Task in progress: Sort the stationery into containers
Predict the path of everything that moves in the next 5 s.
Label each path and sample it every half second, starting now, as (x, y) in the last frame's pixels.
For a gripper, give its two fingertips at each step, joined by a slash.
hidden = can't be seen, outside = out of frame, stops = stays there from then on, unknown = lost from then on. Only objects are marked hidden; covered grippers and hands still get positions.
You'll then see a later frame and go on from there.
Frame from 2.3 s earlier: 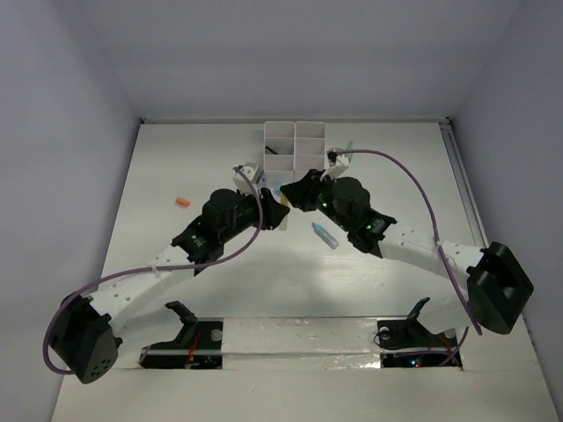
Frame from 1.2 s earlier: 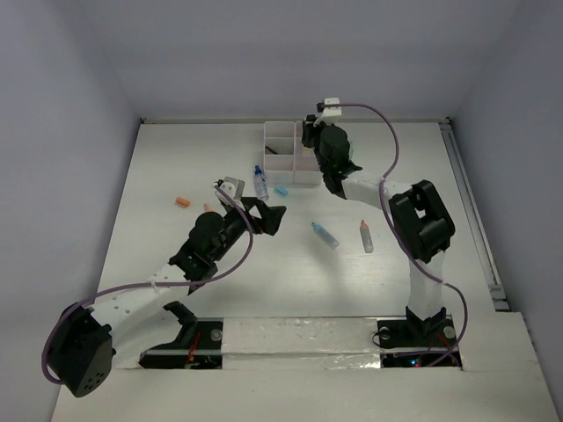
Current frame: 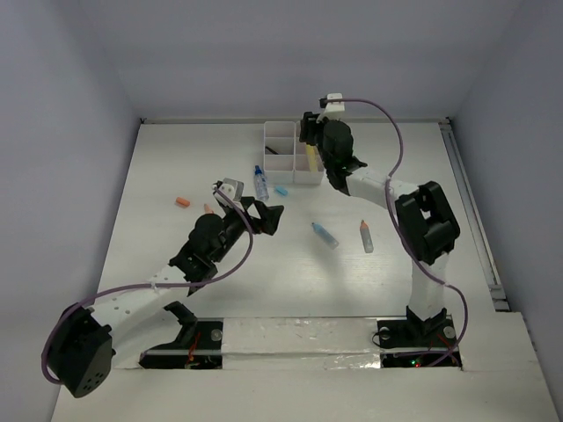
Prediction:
yellow highlighter: (311, 157) (318, 219) (318, 219) (318, 219) (319, 215) (317, 187) (314, 155) (312, 130) (313, 140) (314, 149) (308, 150)
blue highlighter: (325, 236) (328, 253) stops
robot's right gripper: (302, 120)/(318, 118) (313, 165)/(325, 162) (309, 219)/(326, 210) (303, 213)/(315, 205) (308, 209)/(312, 206) (300, 130)/(306, 128) (304, 113)/(311, 113) (311, 119)/(317, 119) (302, 130)/(320, 128) (316, 164)/(328, 161) (328, 247)/(353, 236)

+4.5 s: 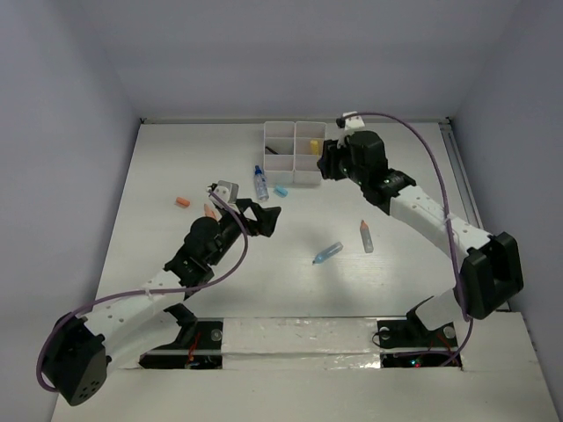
blue highlighter: (328, 253) (328, 253) (328, 253) (329, 253) (330, 252) (324, 240) (304, 217) (287, 211) (281, 210) (275, 207) (261, 196)
robot's left gripper: (251, 199)/(279, 207) (249, 198)/(277, 206) (248, 198)/(276, 205) (248, 198)/(276, 206) (248, 199)/(277, 206) (253, 203)/(281, 211) (272, 216)/(290, 223) (279, 217)/(293, 222) (281, 217)/(289, 220) (281, 216)/(284, 217) (263, 202)/(266, 202)
robot's right gripper: (316, 164)/(328, 161) (328, 247)/(353, 236) (327, 260)/(350, 246) (317, 259)/(338, 244) (319, 248)/(326, 244) (318, 244)/(324, 240) (298, 198)/(304, 197) (281, 195)/(287, 195) (275, 200)/(280, 199) (274, 201)/(279, 200) (291, 188)/(297, 187)

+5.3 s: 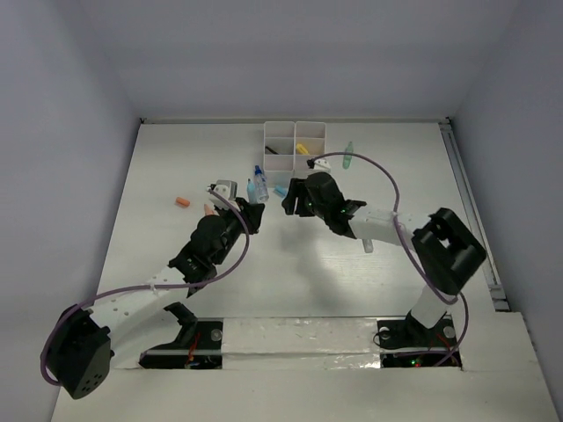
blue highlighter: (252, 193) (252, 194) (254, 194) (254, 194) (254, 194) (254, 194) (254, 194) (254, 194) (256, 195) (263, 198) (278, 202)
blue cap: (281, 191) (281, 191) hidden hidden hidden (312, 230) hidden hidden hidden hidden (306, 171)
robot's left gripper: (259, 203)/(262, 203) (259, 204)/(263, 204) (260, 205)/(263, 205) (261, 205)/(264, 205) (261, 205)/(264, 205) (261, 205)/(264, 205) (261, 205)/(264, 205) (261, 205)/(265, 206) (262, 205)/(265, 206) (273, 209)/(276, 210) (289, 214)/(291, 216)
robot's right gripper: (283, 202)/(299, 202) (272, 193)/(289, 193) (273, 187)/(287, 187) (284, 194)/(297, 192) (298, 230)/(316, 220) (295, 235)/(318, 227) (293, 236)/(315, 235) (294, 222)/(314, 221) (304, 224)/(310, 224) (308, 221)/(313, 221) (306, 172)/(310, 171)

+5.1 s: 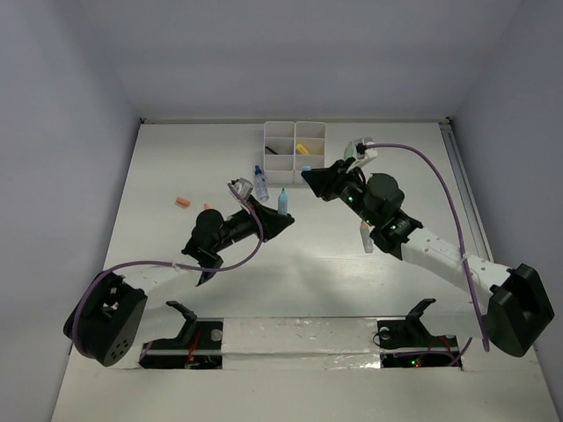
blue highlighter: (282, 203) (283, 205) (283, 207) (283, 207) (286, 205) (294, 207) (299, 210) (297, 213) (299, 178) (305, 138) (310, 135)
blue cap: (306, 171) (296, 178) (286, 184) (284, 189) (286, 188) (296, 190) (302, 193) (300, 192) (301, 158) (307, 122) (310, 120)
robot's left gripper: (291, 216)/(293, 217) (295, 220)/(297, 222) (294, 220)/(295, 222) (293, 220)/(294, 222) (296, 216)/(297, 218) (303, 219)/(304, 221) (307, 225)/(308, 226) (300, 217)/(302, 220) (268, 206)/(284, 218) (257, 203)/(278, 214) (258, 205)/(280, 215)
robot's right gripper: (302, 171)/(307, 170) (281, 173)/(283, 171) (281, 184)/(283, 182) (280, 191)/(281, 189) (281, 192)/(282, 189) (291, 195)/(292, 193) (298, 203)/(299, 201) (295, 196)/(297, 195) (304, 145)/(308, 145) (307, 122)/(311, 122) (307, 121)/(312, 121)

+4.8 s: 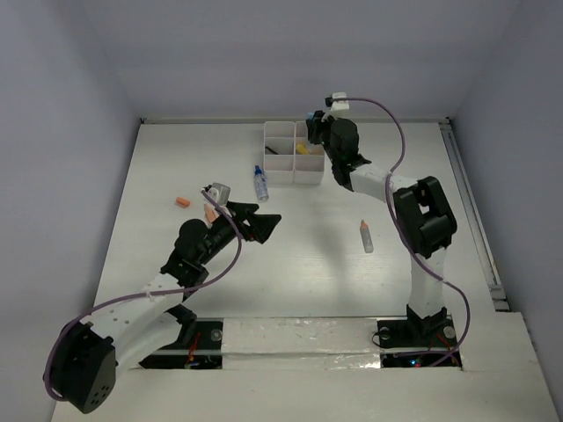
blue highlighter: (310, 134) (310, 137) (305, 147) stops
blue cap: (311, 119) (309, 123) (303, 142) (301, 149) stops
grey highlighter with orange tip: (366, 236) (366, 236) (366, 236) (366, 236) (366, 236) (366, 237) (351, 242) stops
orange cap: (182, 202) (182, 202) (182, 202) (182, 202) (182, 202) (182, 202) hidden hidden hidden hidden (272, 193)
robot's left gripper: (258, 205)/(280, 215) (259, 206)/(281, 216) (259, 205)/(280, 215) (256, 203)/(278, 214) (251, 203)/(274, 211) (238, 210)/(263, 207) (196, 211)/(215, 193) (173, 207)/(186, 187) (177, 205)/(186, 193) (182, 200)/(184, 196) (275, 203)/(279, 202)
robot's right gripper: (308, 119)/(313, 119) (306, 124)/(312, 123) (305, 133)/(318, 130) (338, 178)/(351, 179) (359, 217)/(381, 221) (350, 228)/(366, 231) (319, 232)/(333, 232) (309, 236)/(327, 233) (306, 232)/(325, 229) (309, 231)/(328, 228) (324, 219)/(343, 218)

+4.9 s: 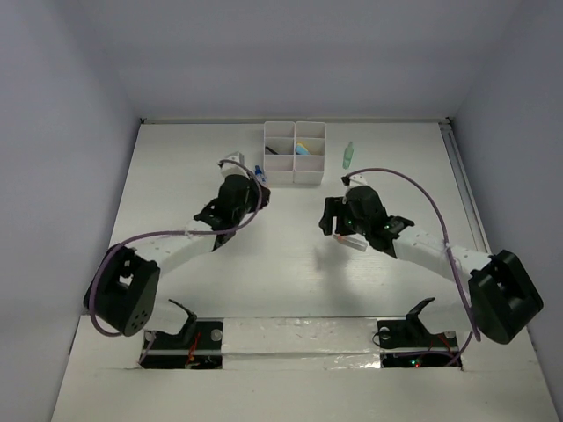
grey highlighter with orange tip: (351, 242) (351, 242) (351, 242) (347, 248) (334, 204) (323, 204) (311, 204) (291, 193) (271, 180) stops
orange cap: (265, 187) (299, 217) hidden (301, 213) hidden hidden hidden hidden (301, 213) hidden (308, 210)
robot's left gripper: (263, 192)/(267, 191) (296, 218)/(299, 218) (295, 209)/(307, 210) (287, 200)/(301, 201) (296, 205)/(313, 210) (310, 207)/(320, 213) (313, 215)/(316, 216) (297, 203)/(299, 204) (277, 191)/(281, 191) stops
robot's right gripper: (320, 223)/(339, 221) (339, 231)/(363, 231) (332, 243)/(355, 239) (336, 241)/(342, 240) (331, 196)/(336, 197) (313, 194)/(318, 195) (304, 197)/(309, 197) (309, 193)/(324, 193) (299, 212)/(317, 212) (301, 216)/(313, 215) (318, 212)/(331, 210)

